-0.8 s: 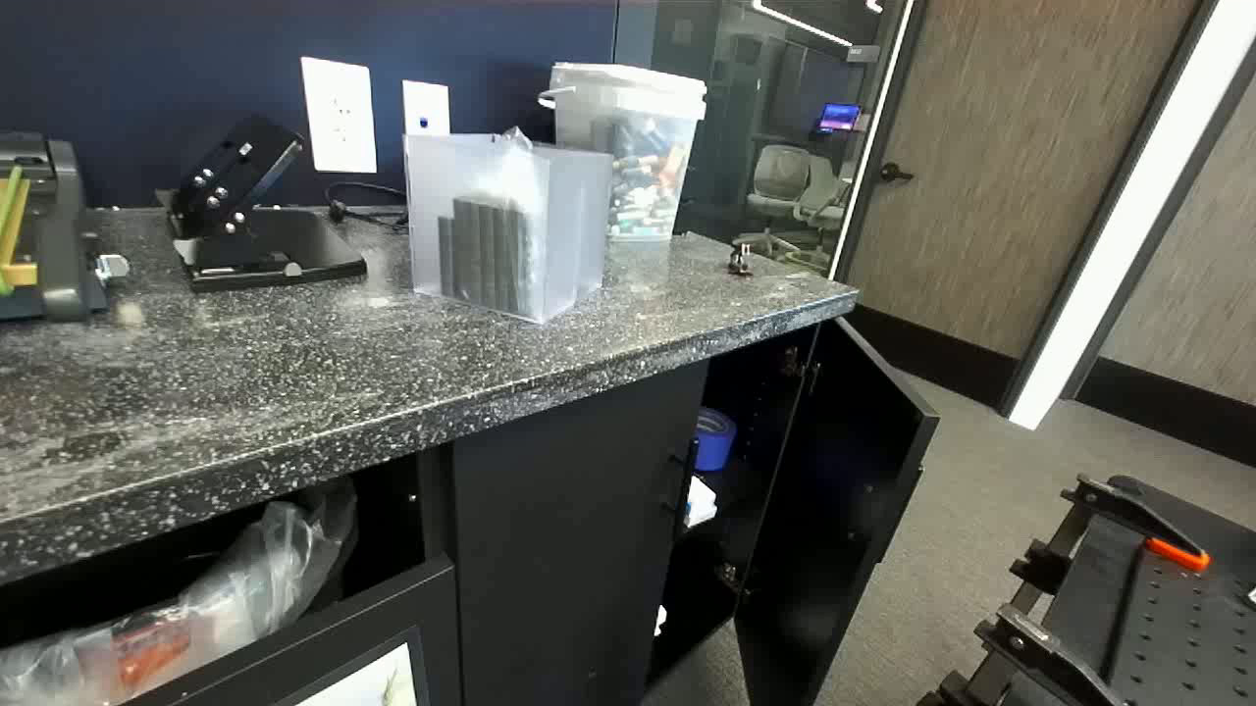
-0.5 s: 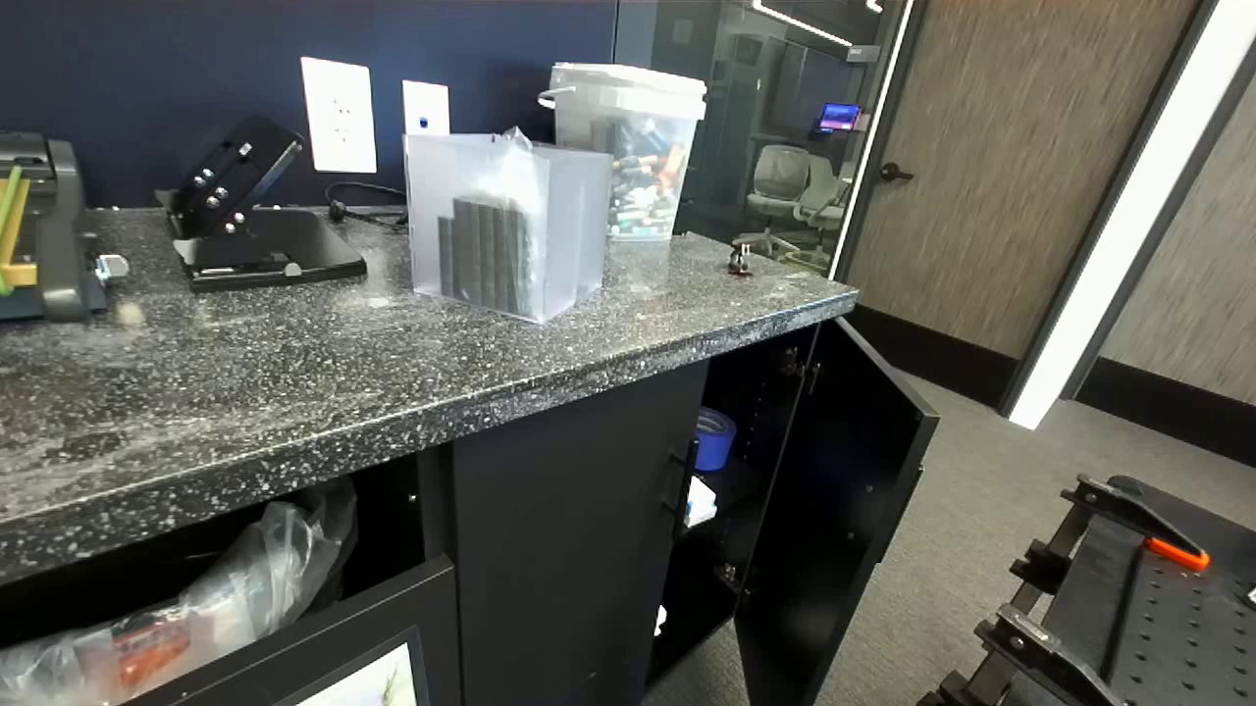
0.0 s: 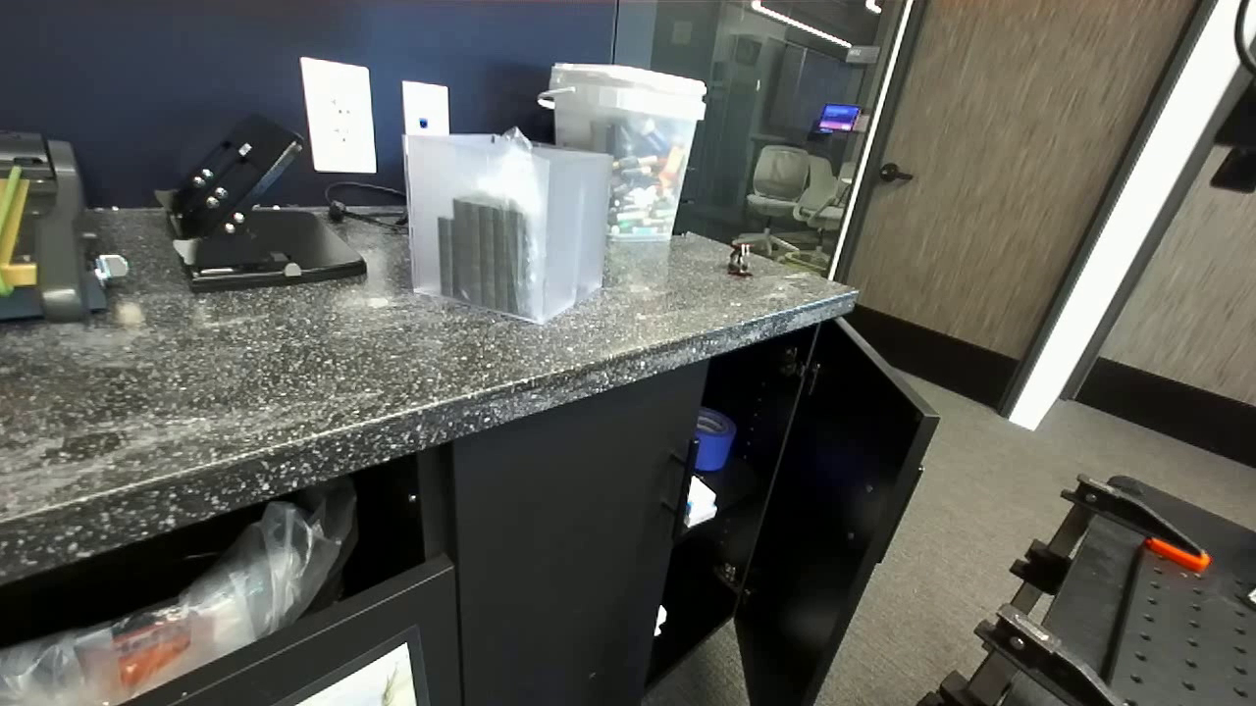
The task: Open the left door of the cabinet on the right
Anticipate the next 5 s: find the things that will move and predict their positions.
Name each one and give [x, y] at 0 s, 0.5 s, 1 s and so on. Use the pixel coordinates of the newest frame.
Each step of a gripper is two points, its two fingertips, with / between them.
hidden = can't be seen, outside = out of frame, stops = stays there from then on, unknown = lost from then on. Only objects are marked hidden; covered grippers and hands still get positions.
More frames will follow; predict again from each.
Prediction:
gripper: [1235, 183]/[1241, 148] [1012, 346]/[954, 357] [861, 446]/[789, 468] [783, 495]/[712, 523] [753, 508]/[684, 534] [739, 497]/[674, 519] [716, 481]/[658, 501] [693, 497]/[673, 505] [692, 504]/[678, 510] [704, 520]/[691, 527] [733, 557]/[721, 566]

